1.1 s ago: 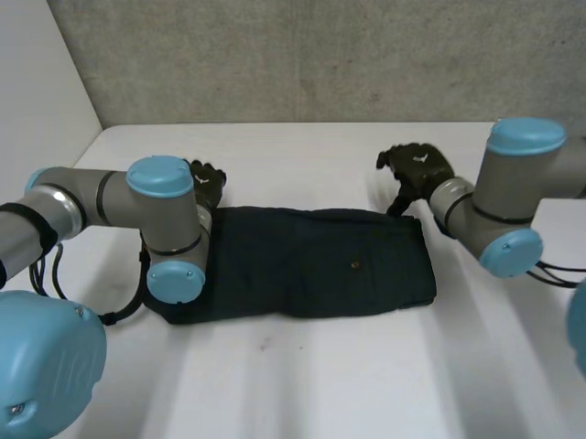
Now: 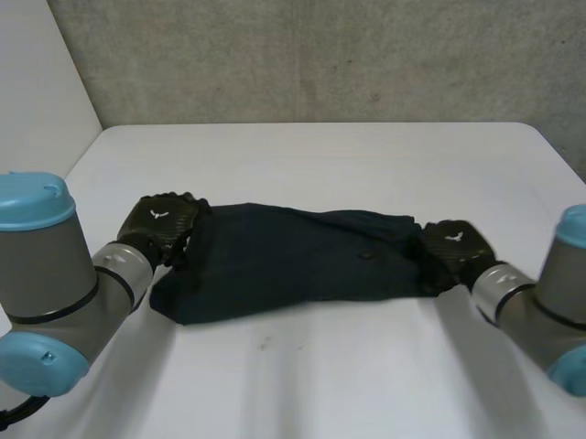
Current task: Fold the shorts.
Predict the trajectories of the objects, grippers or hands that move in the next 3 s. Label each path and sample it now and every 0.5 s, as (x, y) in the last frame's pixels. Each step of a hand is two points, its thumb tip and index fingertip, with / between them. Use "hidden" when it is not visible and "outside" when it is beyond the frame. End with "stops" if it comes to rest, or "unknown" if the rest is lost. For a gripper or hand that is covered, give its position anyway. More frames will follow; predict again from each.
dark shorts: (292, 258) (307, 265) (319, 272) (315, 278) (311, 284) (308, 290) (308, 298)
left robot hand: (187, 262)/(209, 216) (187, 270)/(207, 209) (187, 275)/(204, 200) (182, 262)/(199, 184) (201, 243)/(219, 160) (249, 251)/(262, 174) (266, 325)/(265, 265)
right robot hand: (425, 283)/(410, 251) (440, 289)/(425, 255) (429, 296)/(415, 262) (318, 303)/(301, 285) (287, 272)/(267, 236) (366, 231)/(346, 148) (354, 299)/(339, 235)

